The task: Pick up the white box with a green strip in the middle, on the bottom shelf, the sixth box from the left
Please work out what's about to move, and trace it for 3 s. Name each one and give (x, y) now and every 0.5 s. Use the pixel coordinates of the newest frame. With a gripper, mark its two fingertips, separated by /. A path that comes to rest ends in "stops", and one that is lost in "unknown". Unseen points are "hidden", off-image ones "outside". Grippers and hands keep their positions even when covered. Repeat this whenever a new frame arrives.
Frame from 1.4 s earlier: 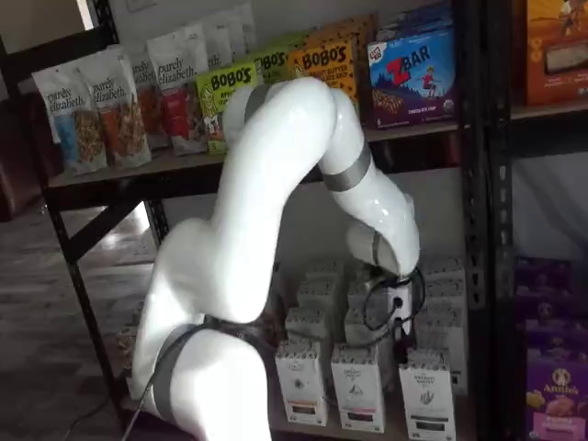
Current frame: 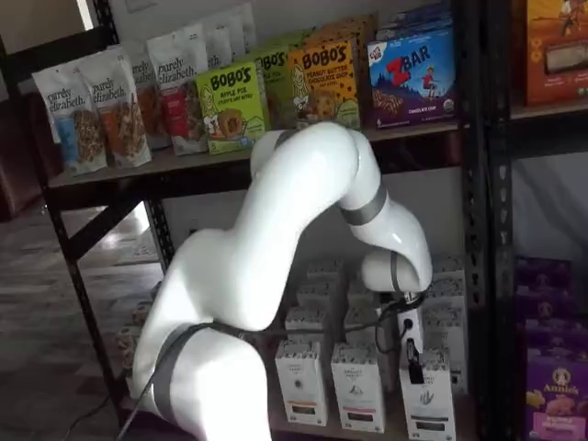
white box with green strip: (427, 396) (427, 396) (427, 396) (427, 396) (418, 394) (409, 392) (401, 390)
gripper: (417, 378)/(418, 348) (419, 383)/(420, 353) (419, 382)/(420, 357) (420, 381)/(420, 360) (418, 380)/(419, 362) (405, 375)/(406, 357) (386, 373)/(388, 353)

